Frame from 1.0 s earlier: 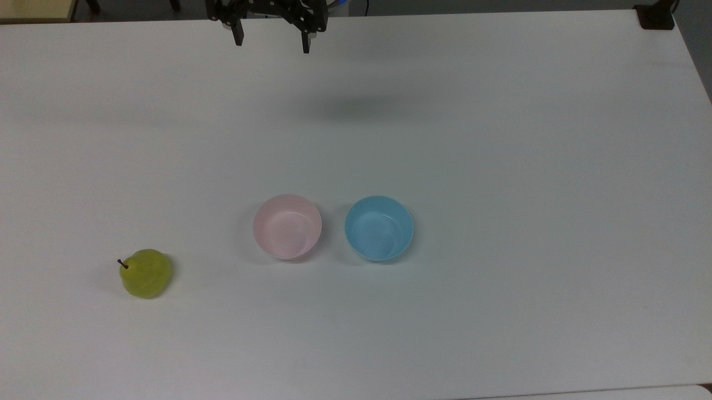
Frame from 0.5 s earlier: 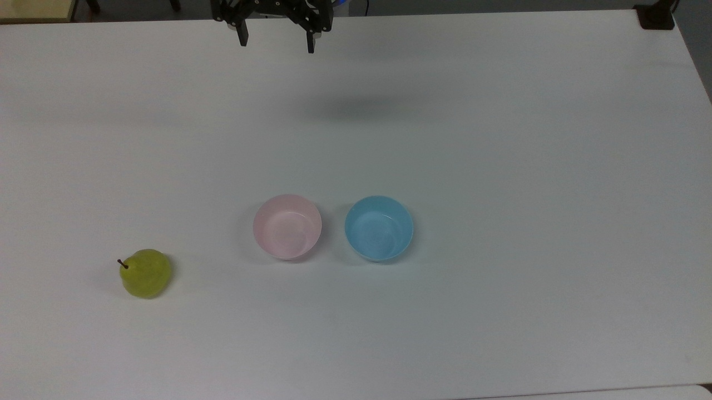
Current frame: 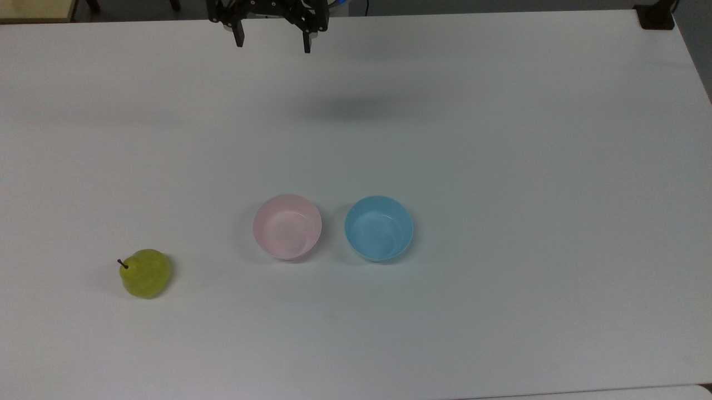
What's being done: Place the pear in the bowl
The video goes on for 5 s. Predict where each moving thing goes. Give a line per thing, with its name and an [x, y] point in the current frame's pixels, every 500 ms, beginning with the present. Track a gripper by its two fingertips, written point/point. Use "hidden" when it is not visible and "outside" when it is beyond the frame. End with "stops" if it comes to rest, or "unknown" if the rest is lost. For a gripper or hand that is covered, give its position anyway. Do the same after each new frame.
green pear: [146, 273] [146, 273] [146, 273] [146, 273] [146, 273] [140, 271] [130, 266] [202, 229] [267, 213] [275, 216] [280, 226]
gripper: [242, 44]/[303, 49] [198, 69]/[258, 75] [142, 150]/[200, 159] [115, 222]/[171, 233] [121, 264]/[173, 276] [127, 274]/[164, 282] [110, 269]/[149, 278] [176, 225]/[215, 231] [246, 214]/[284, 218] [255, 217]/[291, 220] [256, 222]/[298, 225]

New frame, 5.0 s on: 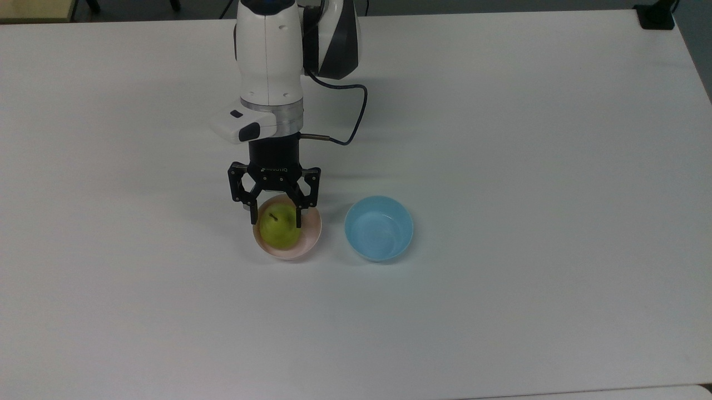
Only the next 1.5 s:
gripper: [256, 223]/[297, 226] [255, 218]/[308, 222] [262, 189]/[319, 196] [255, 107]/[314, 116]

